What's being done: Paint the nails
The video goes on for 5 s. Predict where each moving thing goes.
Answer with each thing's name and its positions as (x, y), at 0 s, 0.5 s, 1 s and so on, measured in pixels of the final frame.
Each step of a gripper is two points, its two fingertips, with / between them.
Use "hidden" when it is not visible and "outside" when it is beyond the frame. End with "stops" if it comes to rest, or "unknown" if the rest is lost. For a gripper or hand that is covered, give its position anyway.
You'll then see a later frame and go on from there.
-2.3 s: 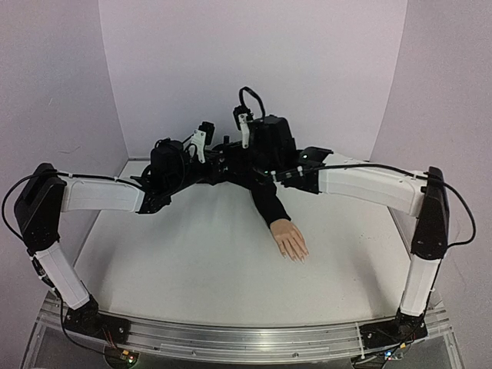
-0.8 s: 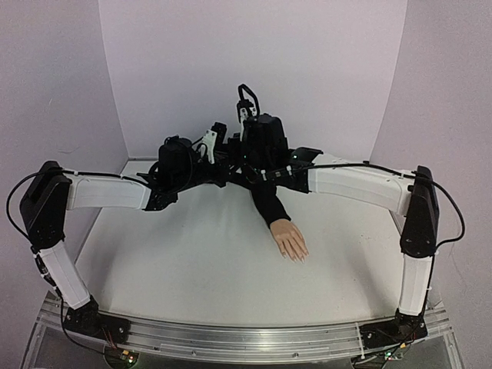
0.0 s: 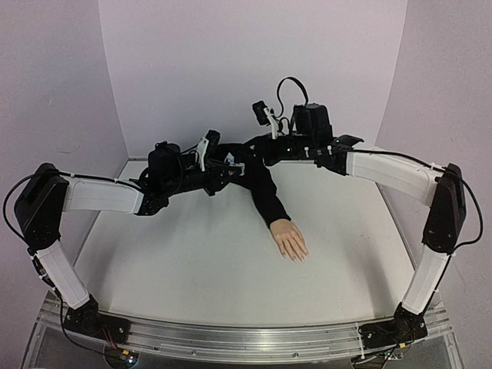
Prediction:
clear nail polish bottle with black cap: (239, 165) (241, 158) hidden (253, 165) (256, 170) (248, 168) (248, 171) (248, 175) (249, 177) (248, 175) hidden
left gripper: (242, 171)/(238, 166) (245, 165)/(239, 160) (251, 168)/(244, 164) (257, 171)/(251, 167) (259, 176)/(254, 171) (253, 174)/(245, 170) (253, 177)/(246, 174) (252, 181)/(247, 177) (252, 183)/(247, 179) (251, 181)/(247, 177) (243, 172)/(236, 168)
right gripper: (242, 147)/(245, 143) (236, 151)/(242, 147) (244, 152)/(250, 148) (252, 149)/(254, 146) (252, 155)/(255, 152) (244, 157)/(251, 153) (244, 154)/(250, 151) (245, 152)/(249, 148) (247, 155)/(250, 151) (245, 164)/(249, 160) (235, 157)/(242, 154)

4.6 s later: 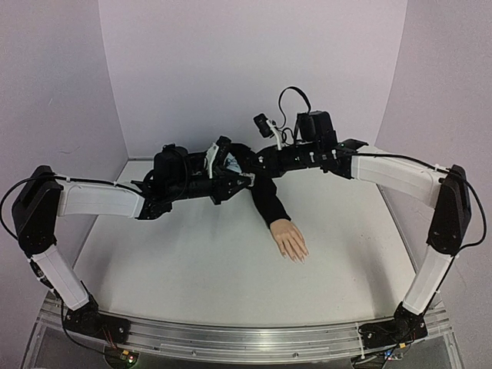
left gripper: (251, 181)/(247, 177) (242, 171)/(235, 167) (244, 173)/(238, 169) (248, 178)/(243, 173) (247, 172)/(240, 168) (248, 171)/(241, 167) (252, 181)/(247, 177) stops
right gripper: (245, 165)/(249, 161) (234, 156)/(241, 153) (241, 150)/(245, 147) (235, 160)/(240, 156) (235, 156)/(242, 153) (236, 156)/(243, 152) (239, 163)/(244, 159) (243, 159)/(247, 155) (247, 153)/(251, 149) (244, 161)/(248, 157) (238, 170)/(244, 165)

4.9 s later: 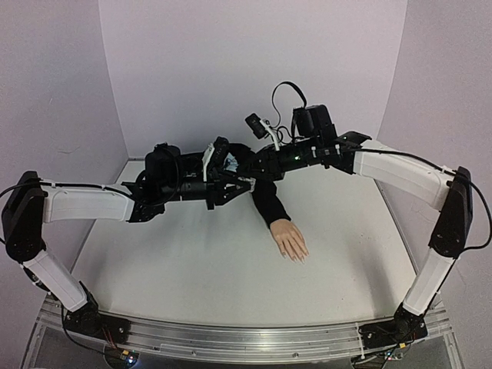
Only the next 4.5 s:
clear nail polish bottle with black cap: (249, 179) (245, 169) (240, 175) (245, 181) (248, 184) (265, 215) (251, 241) (250, 245) (249, 249) (248, 252)
left gripper: (251, 186)/(248, 181) (249, 174)/(241, 170) (242, 182)/(236, 178) (247, 188)/(243, 184) (248, 192)/(244, 188) (237, 211)/(221, 194) (210, 200)/(188, 191) (194, 189)/(177, 184) (179, 179)/(167, 177) (166, 171)/(159, 171)
right gripper: (238, 171)/(244, 167) (239, 159)/(247, 156) (236, 169)/(242, 164) (245, 172)/(249, 168) (245, 178)/(250, 174) (264, 211)/(269, 208) (249, 238)/(255, 234) (281, 219)/(284, 209) (313, 200)/(313, 183) (339, 184)/(337, 163)

